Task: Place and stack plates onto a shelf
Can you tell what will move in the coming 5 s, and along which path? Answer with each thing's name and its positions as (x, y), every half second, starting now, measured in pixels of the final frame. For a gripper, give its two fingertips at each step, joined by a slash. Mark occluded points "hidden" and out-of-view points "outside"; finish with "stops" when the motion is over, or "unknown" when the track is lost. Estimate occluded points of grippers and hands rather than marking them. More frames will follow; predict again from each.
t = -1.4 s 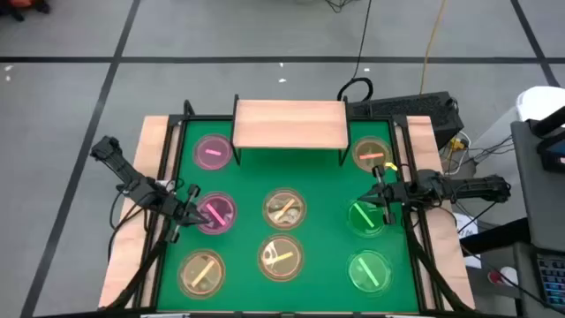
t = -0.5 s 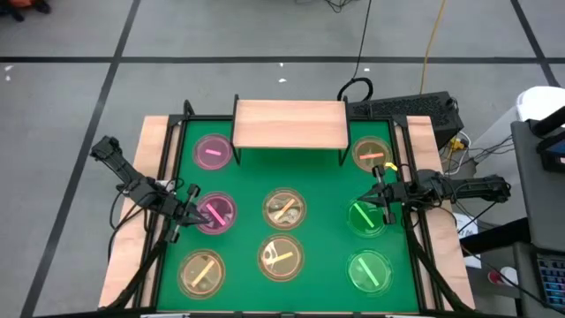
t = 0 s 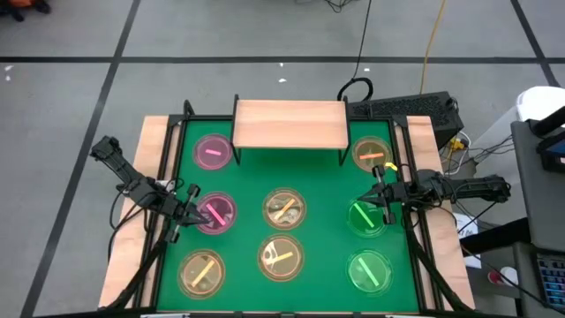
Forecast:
robot's right gripper: (359, 198)/(359, 198) (359, 198)/(359, 198) (359, 198)/(359, 198) (360, 197)/(360, 197) (376, 193)/(376, 193) (363, 178)/(363, 178) (348, 190)/(348, 190) (330, 207)/(330, 207) (318, 220)/(316, 212) (338, 244)/(335, 236) (348, 257)/(346, 250)

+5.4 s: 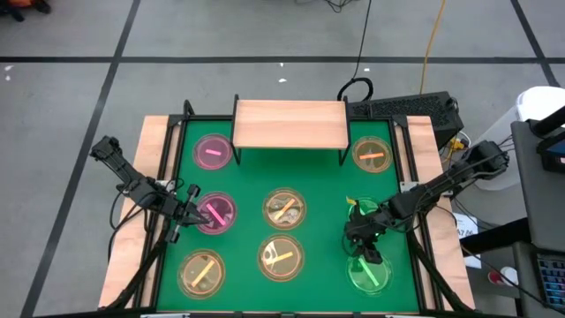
translucent green plate: (369, 271) (369, 272) (362, 273) (318, 236) (282, 189) (266, 140) (261, 121) stops
robot's left gripper: (208, 224)/(207, 225) (208, 224)/(207, 225) (208, 224)/(207, 225) (208, 224)/(207, 225) (208, 224)/(207, 225) (208, 224)/(207, 225) (208, 224)/(207, 225) (208, 224)/(207, 225) (208, 224)/(207, 225) (208, 223)/(207, 224) (207, 207)/(207, 208)
robot's right gripper: (350, 257)/(347, 250) (350, 259)/(348, 251) (350, 256)/(349, 254) (325, 246)/(325, 246) (298, 128)/(298, 128) (276, 101)/(276, 101) (276, 105)/(278, 104) (279, 102)/(282, 98) (327, 162)/(325, 154) (368, 191)/(365, 183) (371, 192)/(368, 185)

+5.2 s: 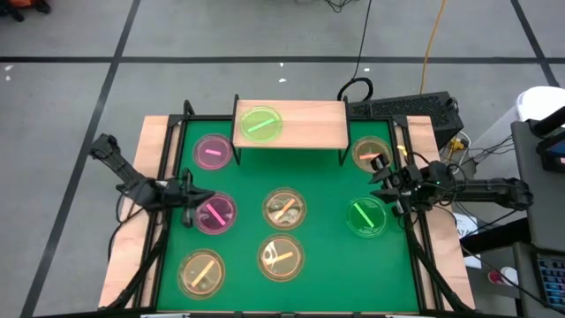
robot's left gripper: (215, 193)/(215, 194) (219, 194)/(220, 195) (223, 205)/(223, 206) (227, 199)/(227, 200) (233, 203)/(233, 204) (238, 213)/(238, 214) (265, 223)/(265, 224) (272, 229)/(272, 230) (269, 272)/(269, 273) (270, 286)/(270, 288) (275, 283)/(273, 287)

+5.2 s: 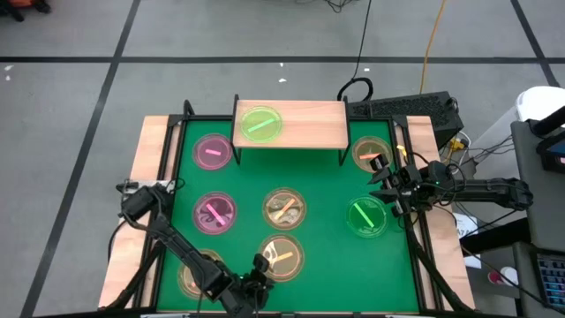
translucent orange plate: (281, 257) (282, 255) (282, 255) (283, 243) (284, 225) (275, 173) (266, 122) (262, 118) (260, 120) (261, 123) (263, 125)
robot's left gripper: (274, 284)/(272, 288) (275, 279)/(274, 283) (276, 274)/(275, 278) (279, 277)/(279, 277) (280, 244)/(280, 244) (282, 161)/(282, 162) (270, 128)/(270, 128) (269, 133)/(269, 134) (264, 138)/(264, 139) (268, 140)/(269, 141) (266, 133)/(267, 139)

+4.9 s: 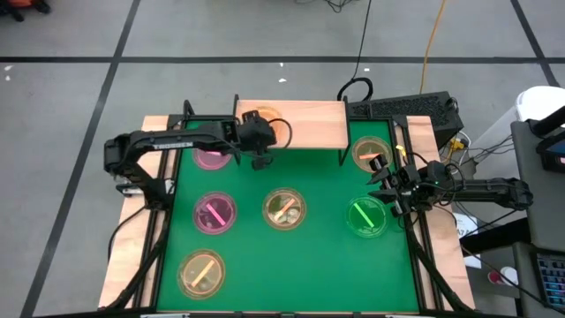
robot's left gripper: (268, 135)/(269, 141) (264, 139)/(265, 146) (262, 169)/(262, 176) (254, 180)/(253, 187) (254, 174)/(255, 181) stops
robot's right gripper: (370, 193)/(366, 186) (367, 194)/(364, 186) (369, 193)/(365, 186) (370, 193)/(366, 185) (370, 193)/(367, 185) (359, 175)/(357, 170) (343, 179)/(344, 174) (338, 192)/(339, 186) (349, 172)/(353, 168) (352, 170)/(355, 166) (359, 174)/(363, 169)

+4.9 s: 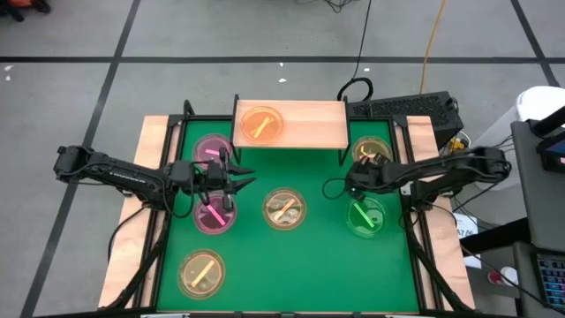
translucent orange plate: (372, 155) (373, 154) (377, 156) (346, 140) (314, 124) (290, 116) (276, 119) (271, 122) stops
robot's right gripper: (358, 174)/(362, 170) (365, 168)/(367, 166) (362, 169)/(362, 169) (362, 151)/(362, 151) (324, 127)/(324, 127) (273, 128)/(273, 128) (262, 130)/(262, 129) (271, 140)/(274, 131) (304, 131)/(308, 124) (304, 118)/(304, 118) (293, 116)/(293, 116)

